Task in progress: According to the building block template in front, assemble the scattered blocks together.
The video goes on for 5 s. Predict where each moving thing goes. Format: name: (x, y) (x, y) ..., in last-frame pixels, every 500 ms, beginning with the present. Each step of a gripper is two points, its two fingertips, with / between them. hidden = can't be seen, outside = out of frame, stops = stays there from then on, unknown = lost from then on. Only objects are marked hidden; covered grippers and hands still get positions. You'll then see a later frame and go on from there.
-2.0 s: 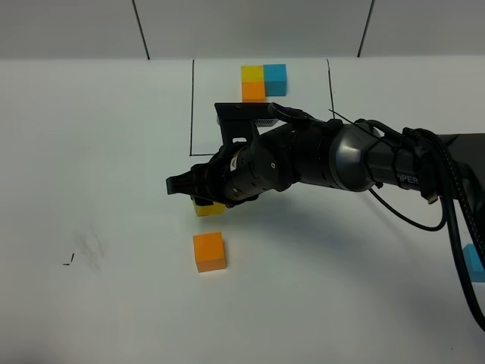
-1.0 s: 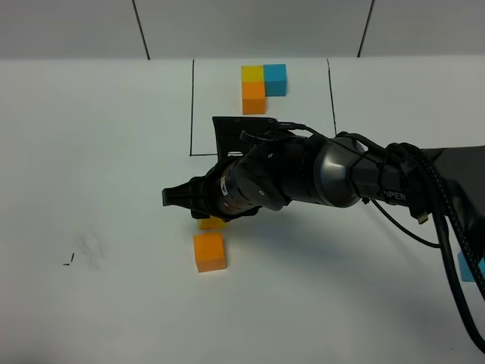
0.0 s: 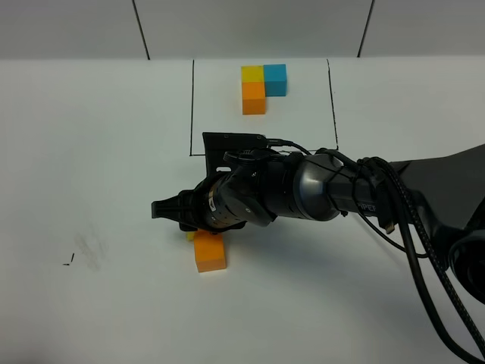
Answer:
yellow cube: (200, 223) (199, 226) (203, 227) (205, 227) (207, 227) stops
black robot gripper: (184, 224)/(216, 222) (183, 228)/(215, 225) (186, 229)/(218, 226) (186, 232)/(222, 227) (186, 235)/(226, 228) (186, 237)/(229, 229) (181, 239)/(235, 226) (176, 202)/(230, 185) (217, 187)/(269, 169) (289, 190)/(341, 173) (363, 194)/(415, 179)

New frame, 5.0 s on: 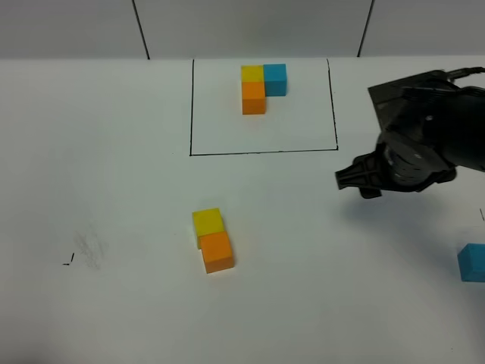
blue cube: (475, 262) (475, 262) (475, 262) (475, 262) (475, 262) hidden (394, 199) hidden hidden hidden hidden
black robot gripper: (369, 194)/(421, 180) (451, 238)/(483, 226) (458, 262)/(483, 250) (453, 273)/(483, 262) (456, 273)/(483, 262) (444, 263)/(478, 252) (394, 220)/(417, 198) (378, 221)/(389, 194) (369, 231)/(369, 201) (343, 225)/(341, 195) (315, 215)/(312, 185)

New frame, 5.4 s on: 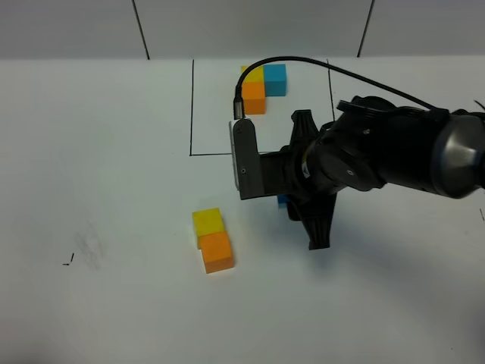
blue cube: (291, 191) (258, 203) (244, 209) (240, 213) (238, 216) (239, 216) (239, 217) (240, 219) (241, 221) (238, 220) (233, 223)
black robot gripper: (294, 209)/(290, 178) (264, 219)/(257, 190) (250, 224)/(243, 196) (245, 227)/(238, 199) (244, 229)/(237, 201) (245, 230)/(237, 202) (245, 230)/(238, 202) (246, 233)/(239, 205) (246, 235)/(239, 207) (241, 234)/(236, 206) (237, 237)/(232, 209)

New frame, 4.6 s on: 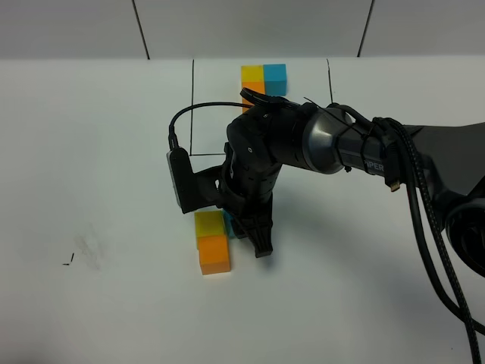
yellow cube: (210, 229) (205, 231) (201, 234) (196, 236) stops
orange cube: (214, 255) (211, 257) (208, 258) (205, 260) (203, 262) stops
blue cube: (237, 220) (232, 223) (228, 226) (223, 229) (223, 231) (228, 240) hidden hidden hidden (227, 233) (227, 233)
black robot gripper: (241, 234)/(236, 206) (236, 237)/(231, 209) (231, 241)/(227, 213) (226, 245)/(223, 216) (226, 248)/(223, 219) (229, 256)/(229, 226) (228, 257)/(230, 224) (227, 257)/(230, 222) (227, 256)/(232, 219) (233, 249)/(239, 207) (254, 233)/(261, 190)

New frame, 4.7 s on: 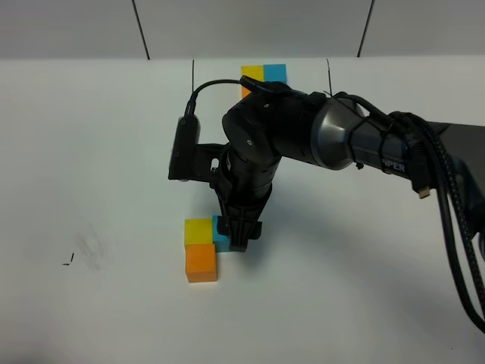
black robot gripper: (236, 246)/(242, 202) (269, 223)/(276, 181) (333, 208)/(346, 169) (419, 202)/(439, 165) outside outside outside outside outside outside outside

